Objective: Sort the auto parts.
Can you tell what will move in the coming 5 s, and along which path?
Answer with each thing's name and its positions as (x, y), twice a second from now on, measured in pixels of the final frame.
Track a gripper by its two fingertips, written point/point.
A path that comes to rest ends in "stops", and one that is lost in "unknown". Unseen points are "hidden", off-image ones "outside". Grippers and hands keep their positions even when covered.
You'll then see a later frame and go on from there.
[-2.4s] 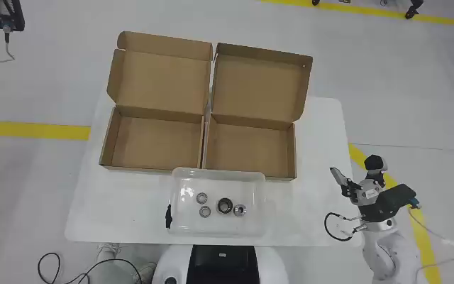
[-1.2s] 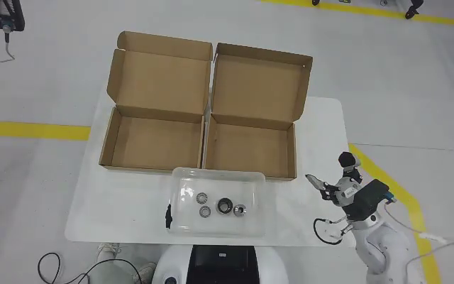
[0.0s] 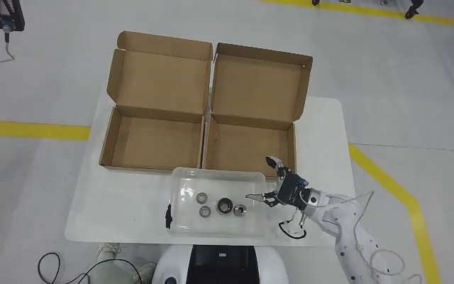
large dark cylindrical needle bearing: (224, 206) (224, 206) (224, 206) (224, 206) (224, 206) (224, 206) (224, 206) (223, 204) (214, 197) (202, 180) (199, 138)
robot's right gripper: (246, 199)/(266, 157) (246, 199)/(266, 157) (240, 206)/(257, 160) (221, 223)/(229, 174) (222, 227)/(224, 185) (223, 227)/(223, 189) (222, 224)/(222, 192) (220, 216)/(220, 201) (212, 208)/(213, 191) (199, 194)/(202, 174) (191, 159)/(195, 134)

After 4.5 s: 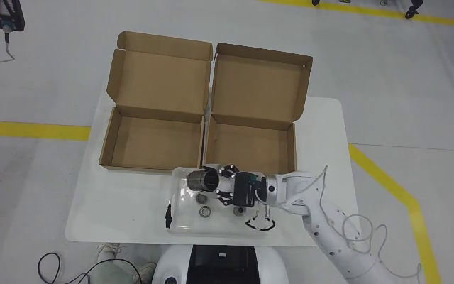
large dark cylindrical needle bearing: (202, 180) (199, 138) (210, 105) (223, 96) (216, 106) (220, 118) (224, 131) (227, 142) (226, 146) stops
robot's right gripper: (199, 194)/(202, 174) (191, 159)/(195, 134) (212, 111)/(221, 78) (219, 113)/(230, 83) (209, 122)/(217, 98) (215, 132)/(220, 113) (217, 147)/(219, 130) (221, 151)/(223, 137) (222, 151)/(224, 139) (220, 157)/(226, 133) (220, 149)/(228, 113)

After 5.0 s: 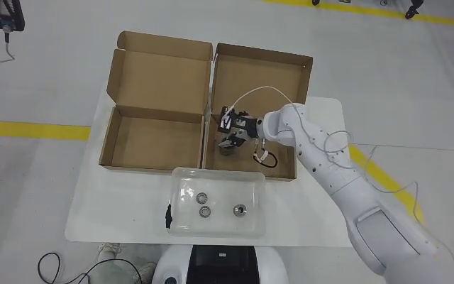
silver metal sleeve: (240, 210) (240, 210) (240, 210) (240, 210) (240, 210) (240, 210) (239, 210) (227, 204) (206, 184) (198, 145) (198, 120)
robot's right gripper: (220, 149)/(228, 113) (224, 151)/(233, 104) (223, 180)/(229, 130) (228, 212)/(229, 169) (237, 224)/(236, 191) (241, 230)/(237, 196) (240, 221)/(237, 205) (229, 215)/(227, 207) (203, 193)/(202, 184) (192, 147)/(193, 135) (197, 137)/(198, 121)

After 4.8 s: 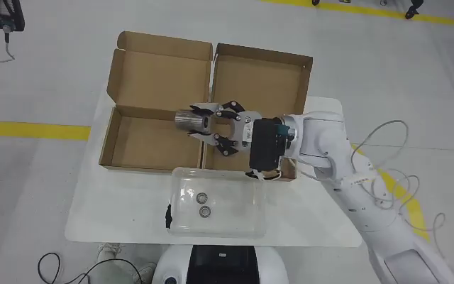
silver metal sleeve: (193, 121) (206, 118) (219, 113) (231, 105) (240, 118) (248, 137) (248, 143) (245, 146) (245, 146) (245, 146) hidden
robot's right gripper: (189, 134)/(191, 119) (204, 137)/(207, 120) (215, 123)/(219, 108) (223, 110)/(227, 100) (247, 120)/(251, 112) (246, 144)/(249, 137) (244, 147)/(247, 141) (244, 150)/(245, 144) (237, 155)/(246, 129) (228, 153)/(235, 114) (216, 191)/(208, 140)

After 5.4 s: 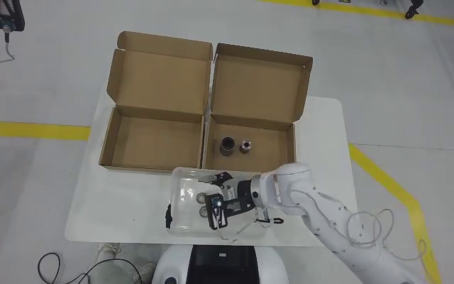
small tapered roller bearing: (201, 198) hidden hidden hidden hidden hidden (194, 189) (187, 176) (184, 161) (192, 139) (201, 119)
robot's right gripper: (208, 214)/(202, 178) (206, 213)/(202, 183) (201, 211)/(200, 184) (199, 207)/(199, 186) (202, 207)/(201, 190) (200, 201)/(200, 196) (189, 197)/(190, 191) (181, 186)/(183, 179) (182, 170)/(184, 162) (184, 154)/(187, 144) (202, 125)/(207, 115)

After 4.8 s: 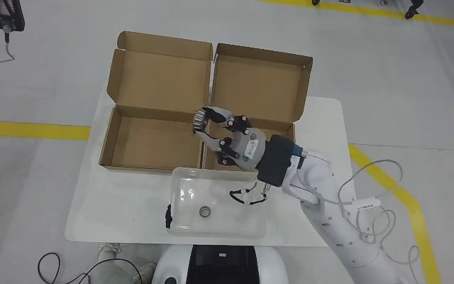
small tapered roller bearing: (201, 121) (203, 116) (193, 124) (182, 136) (175, 143) hidden hidden (171, 161) stops
robot's right gripper: (195, 132)/(199, 122) (200, 125)/(205, 115) (186, 129)/(190, 121) (174, 144)/(176, 137) (172, 155)/(174, 149) (172, 157)/(173, 152) (166, 157)/(169, 143) (161, 156)/(165, 139) (153, 180)/(155, 155) (166, 194)/(168, 166) (169, 197)/(172, 168)

